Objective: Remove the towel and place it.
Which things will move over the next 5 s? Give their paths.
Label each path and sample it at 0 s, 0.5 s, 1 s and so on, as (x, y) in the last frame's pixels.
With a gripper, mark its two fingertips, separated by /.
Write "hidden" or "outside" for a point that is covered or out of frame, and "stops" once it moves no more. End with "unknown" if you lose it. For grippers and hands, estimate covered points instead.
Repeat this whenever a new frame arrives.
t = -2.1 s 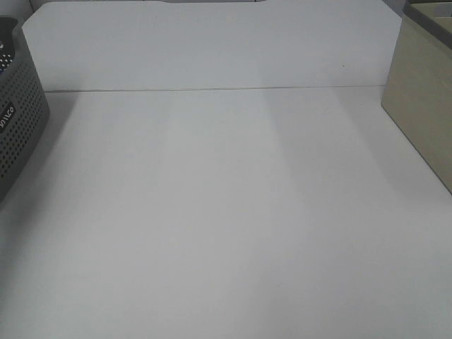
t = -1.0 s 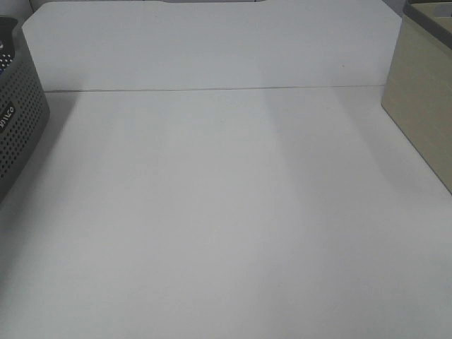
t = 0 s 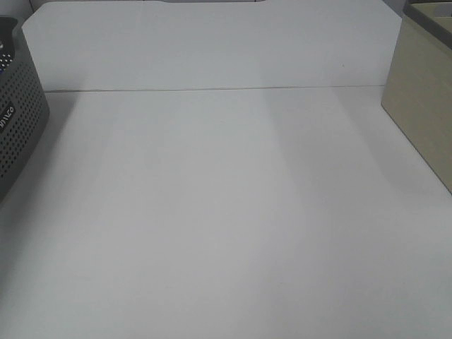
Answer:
blue towel: hidden hidden hidden hidden (38, 49) (61, 59) (96, 62) (123, 68) (132, 69) (138, 70) (147, 68)
right gripper: outside outside outside outside outside outside (321, 108)/(359, 79) (257, 92)/(290, 64) (221, 109)/(249, 81) (214, 114)/(228, 99) (239, 107)/(243, 102)

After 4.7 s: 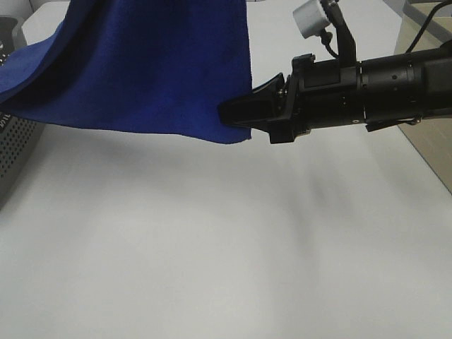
blue towel: (140, 71) (154, 66) (188, 75) (228, 88) (267, 100) (248, 103) (229, 84) (230, 74) (234, 67) (239, 59) (233, 60)
right gripper: (219, 113)/(225, 108) (256, 102)/(260, 97) outside outside outside outside outside outside outside (320, 11)/(324, 13) (332, 4)/(336, 6)

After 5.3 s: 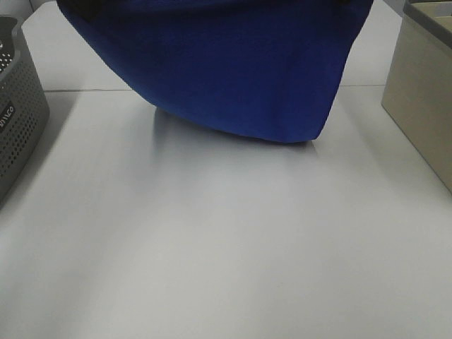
blue towel: (227, 61) (224, 87) (219, 86) (218, 142) (218, 198) (218, 232) (222, 237) (222, 239) stops
left gripper: (88, 17)/(93, 15) (68, 68)/(73, 64) (48, 76)/(54, 71) (47, 178)/(54, 174) (45, 281)/(54, 277) (54, 334)/(62, 331) (62, 338)/(69, 338) (69, 338)/(76, 338) (73, 338)/(80, 338) stops
right gripper: (340, 1)/(344, 3) (348, 30)/(353, 33) (360, 16)/(366, 18) (371, 113)/(377, 117) (381, 211)/(388, 215) (395, 320)/(403, 323) (388, 338)/(395, 338) (387, 338)/(394, 338) (388, 338)/(395, 338) (384, 338)/(391, 338) (378, 338)/(390, 338)

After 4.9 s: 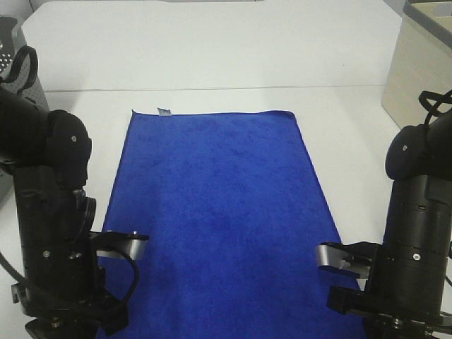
left gripper: (75, 338)/(82, 338) (73, 338)/(82, 338) (62, 338)/(97, 338) (73, 299)/(108, 302) (84, 259)/(119, 265) (89, 210)/(124, 218) (74, 128)/(105, 126) (100, 117)/(127, 114) (107, 127)/(132, 123) (109, 129)/(133, 125) (112, 127)/(136, 124)
right gripper: (380, 338)/(388, 338) (366, 338)/(401, 338) (364, 338)/(404, 338) (355, 281)/(394, 280) (346, 223)/(384, 222) (337, 160)/(373, 160) (324, 76)/(355, 82) (310, 87)/(336, 94) (303, 111)/(327, 117) (300, 118)/(323, 124) (298, 120)/(320, 126)

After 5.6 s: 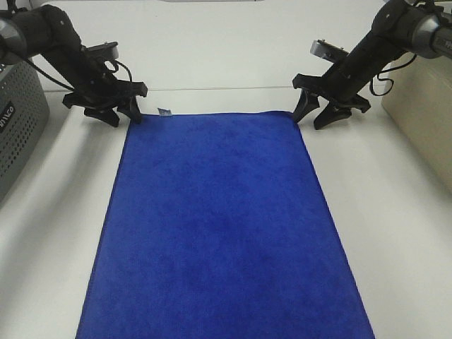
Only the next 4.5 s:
blue towel: (221, 242) (221, 242) (222, 240) (225, 238) (230, 236) (233, 233) (234, 228) (234, 223) stops
left gripper: (116, 126)/(138, 122) (134, 123)/(155, 119) (148, 123)/(165, 120) (153, 121)/(165, 118) (156, 118)/(163, 116) (159, 113)/(162, 111) (170, 94)/(174, 91) (183, 80)/(187, 76) (185, 81)/(188, 77) (187, 90)/(190, 85)
right gripper: (295, 121)/(316, 129) (279, 114)/(299, 123) (270, 117)/(289, 121) (275, 113)/(288, 117) (281, 108)/(288, 112) (287, 103)/(290, 107) (284, 92)/(286, 96) (277, 81)/(279, 85) (278, 77)/(279, 82) (278, 76)/(280, 81)

